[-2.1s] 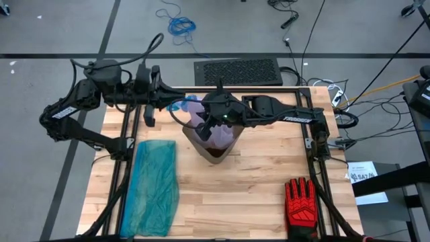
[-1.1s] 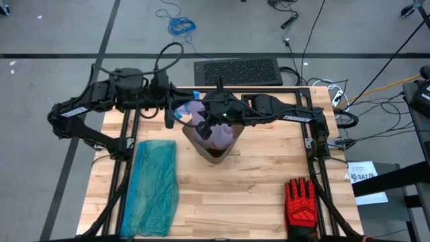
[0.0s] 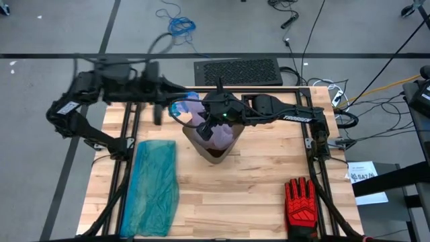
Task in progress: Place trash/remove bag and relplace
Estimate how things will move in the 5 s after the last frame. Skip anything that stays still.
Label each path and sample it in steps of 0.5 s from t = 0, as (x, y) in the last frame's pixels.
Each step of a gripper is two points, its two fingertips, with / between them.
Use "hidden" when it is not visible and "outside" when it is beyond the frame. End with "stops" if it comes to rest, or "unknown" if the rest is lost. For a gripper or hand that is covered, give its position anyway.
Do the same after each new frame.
robot's left gripper: (186, 90)/(187, 95) (190, 86)/(192, 93) (188, 89)/(188, 89) (187, 90)/(188, 95) (186, 94)/(187, 99) (180, 86)/(180, 86) (171, 77)/(171, 77) (164, 72)/(164, 72) (158, 68)/(158, 68) stops
robot's right gripper: (199, 113)/(199, 113) (199, 113)/(199, 113) (199, 113)/(199, 113) (199, 113)/(199, 113) (199, 113)/(199, 113) (198, 113)/(198, 113) (202, 114)/(202, 114) (206, 116)/(206, 116) (201, 123)/(203, 120) (194, 116)/(200, 104) (183, 111)/(193, 99)

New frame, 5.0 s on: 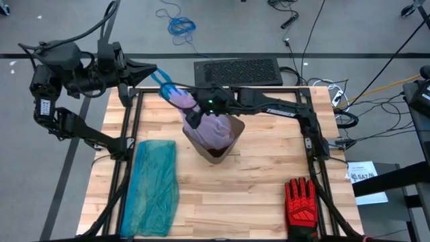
purple trash bag with blue drawstring: (203, 120) (202, 119) (201, 118) (203, 111) (222, 78) (242, 66) (264, 83) (277, 95) (278, 100) (278, 105) (279, 109)
robot's left gripper: (156, 67)/(156, 67) (151, 59)/(151, 59) (139, 54)/(139, 54) (128, 42)/(128, 45) (118, 34)/(119, 42) (116, 32)/(117, 40) (116, 32)/(117, 40) (116, 32)/(117, 40) (117, 33)/(118, 41) (123, 36)/(125, 44) (125, 36)/(127, 44)
robot's right gripper: (183, 111)/(193, 99) (180, 106)/(182, 104) (184, 112)/(184, 112) (183, 106)/(183, 106) (197, 74)/(197, 74) (251, 44)/(251, 44) (279, 65)/(279, 65) (288, 80)/(288, 80) (279, 89)/(279, 89) (277, 91)/(277, 91) (279, 107)/(279, 107)

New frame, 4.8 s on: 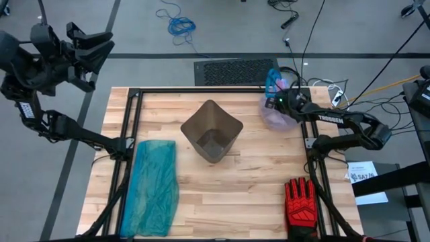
robot's left gripper: (124, 35)/(125, 43) (126, 38)/(128, 46) (128, 38)/(130, 46) (128, 39)/(130, 47) (128, 39)/(130, 47) (128, 41)/(130, 49) (128, 41)/(130, 50) (128, 42)/(130, 50) (128, 42)/(129, 50) (133, 48)/(133, 55) (146, 95)/(144, 100)
robot's right gripper: (277, 102)/(277, 102) (274, 110)/(274, 110) (272, 105)/(275, 106) (272, 95)/(278, 96) (275, 88)/(281, 89) (284, 91)/(291, 91) (278, 105)/(289, 106) (285, 100)/(295, 101) (276, 96)/(277, 96) (272, 112)/(272, 112) (282, 80)/(282, 80)

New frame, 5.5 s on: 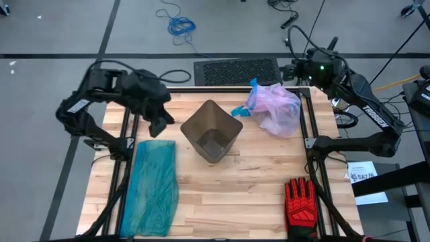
teal trash bag: (152, 189) (152, 189) (152, 189) (152, 189) (152, 189) (152, 189) (153, 178) (154, 149) (156, 119) (156, 104) (155, 99)
robot's left gripper: (173, 120)/(174, 122) (157, 111)/(157, 111) (152, 133)/(152, 134) (159, 134)/(160, 139) (164, 137)/(165, 142) (161, 145)/(161, 147) (161, 138)/(161, 138) (152, 118)/(152, 118) (139, 90)/(139, 90) (143, 87)/(143, 87) (144, 82)/(144, 82)
robot's right gripper: (292, 61)/(292, 61) (286, 67)/(286, 67) (284, 68)/(284, 68) (282, 69)/(282, 69) (279, 69)/(280, 69) (279, 70)/(279, 69) (278, 64)/(278, 63) (263, 63)/(263, 63) (220, 88)/(220, 86) (175, 98)/(182, 85) (159, 112)/(169, 99)

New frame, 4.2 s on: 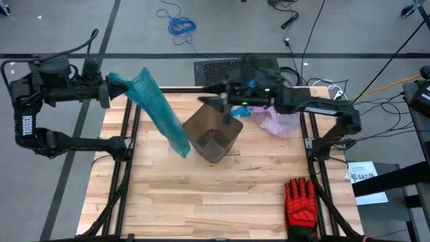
teal trash bag: (157, 108) (156, 102) (155, 96) (157, 81) (163, 61) (173, 51) (179, 56) (180, 59) (179, 58) (177, 61) (181, 68)
robot's left gripper: (139, 87)/(139, 87) (144, 85)/(144, 85) (146, 80)/(146, 80) (148, 71)/(148, 71) (116, 45)/(117, 51) (125, 56)/(126, 63) (142, 54)/(142, 56) (148, 53)/(147, 65) (161, 56)/(156, 70) (155, 55)/(155, 55) (150, 55)/(150, 55)
robot's right gripper: (199, 97)/(200, 90) (166, 106)/(174, 91) (157, 112)/(167, 101) (161, 96)/(161, 96) (177, 67)/(177, 67) (189, 62)/(189, 62) (202, 67)/(202, 67) (202, 69)/(202, 69) (201, 68)/(201, 68) (196, 64)/(196, 64) (202, 68)/(202, 67)

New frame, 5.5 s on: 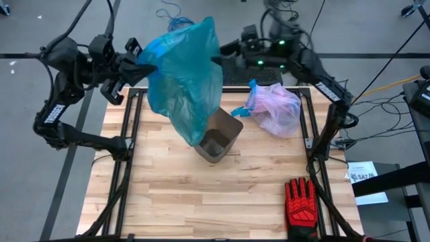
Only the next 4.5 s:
teal trash bag: (185, 75) (200, 81) (188, 84) (180, 88) (195, 96) (203, 95) (204, 90) (202, 98) (196, 105) (195, 109)
robot's left gripper: (156, 66)/(156, 66) (176, 57)/(176, 57) (164, 61)/(164, 61) (157, 76)/(157, 76) (168, 85)/(168, 85) (179, 66)/(179, 66) (184, 64)/(184, 64) (186, 74)/(186, 74) stops
robot's right gripper: (211, 59)/(213, 53) (208, 82)/(211, 70) (220, 68)/(228, 60) (226, 69)/(232, 62) (226, 63)/(228, 49) (232, 53)/(232, 47) (234, 46)/(234, 45) (222, 74)/(222, 74) (221, 88)/(221, 88) (223, 113)/(223, 113)

